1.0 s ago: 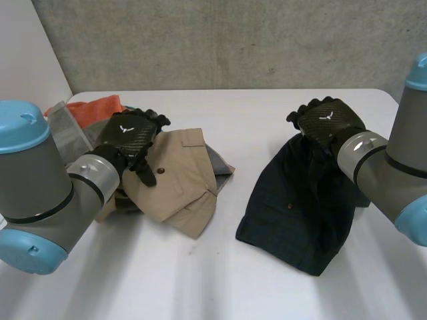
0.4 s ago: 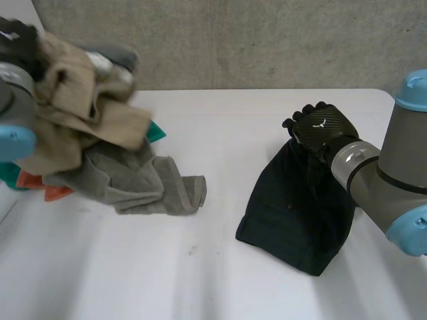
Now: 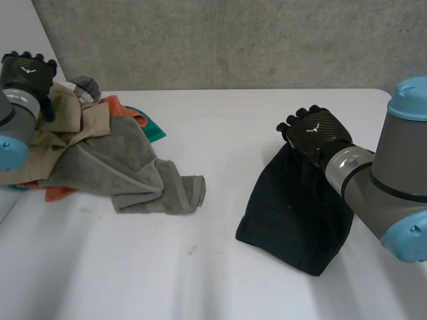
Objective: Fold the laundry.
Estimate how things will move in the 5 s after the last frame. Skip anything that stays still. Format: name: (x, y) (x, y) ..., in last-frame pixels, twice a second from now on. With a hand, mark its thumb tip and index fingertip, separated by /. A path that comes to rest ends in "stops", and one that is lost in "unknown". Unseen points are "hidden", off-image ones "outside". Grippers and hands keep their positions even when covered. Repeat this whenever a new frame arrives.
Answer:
dark navy shorts: (309, 198) (309, 198) (309, 198) (309, 198) (309, 198) (310, 195) (312, 191) (231, 149) (233, 201) (228, 205) (241, 187)
khaki shorts: (50, 127) (45, 123) (45, 123) (43, 124) stops
gray towel: (123, 171) (123, 171) (132, 171) (84, 153) (61, 144) stops
left robot hand: (50, 119)/(53, 65) (101, 199)/(130, 151) (99, 172)/(109, 155) (48, 137)/(55, 97) (86, 142)/(102, 83) (172, 176)/(191, 127) (250, 213)/(263, 191) (192, 92)/(207, 65) (288, 208)/(329, 140) (186, 209)/(221, 158) (156, 191)/(185, 147)
right robot hand: (308, 187)/(279, 128) (306, 187)/(277, 131) (306, 187)/(277, 132) (306, 188)/(277, 133) (334, 184)/(303, 129) (359, 187)/(327, 132) (369, 197)/(339, 142) (365, 195)/(337, 138) (360, 201)/(338, 143) (324, 224)/(302, 165) (309, 161)/(294, 124)

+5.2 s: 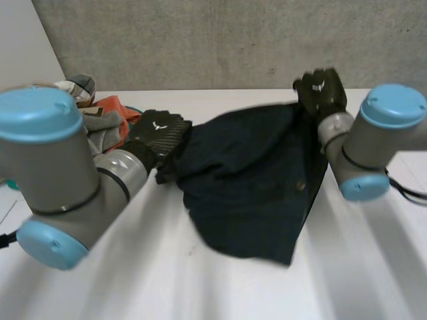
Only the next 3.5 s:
dark navy shorts: (250, 175) (254, 174) (253, 171) (250, 167) (224, 178) (212, 91) (206, 106) (203, 159)
left robot hand: (161, 180)/(186, 137) (163, 193)/(182, 144) (184, 204)/(200, 160) (217, 213)/(231, 183) (181, 180)/(196, 155) outside (162, 199)/(176, 175) (148, 205)/(160, 180)
right robot hand: (308, 117)/(297, 93) (327, 162)/(313, 115) (324, 189)/(308, 143) (306, 203)/(290, 173) (296, 182)/(278, 154) outside (284, 194)/(268, 165) (287, 197)/(270, 167)

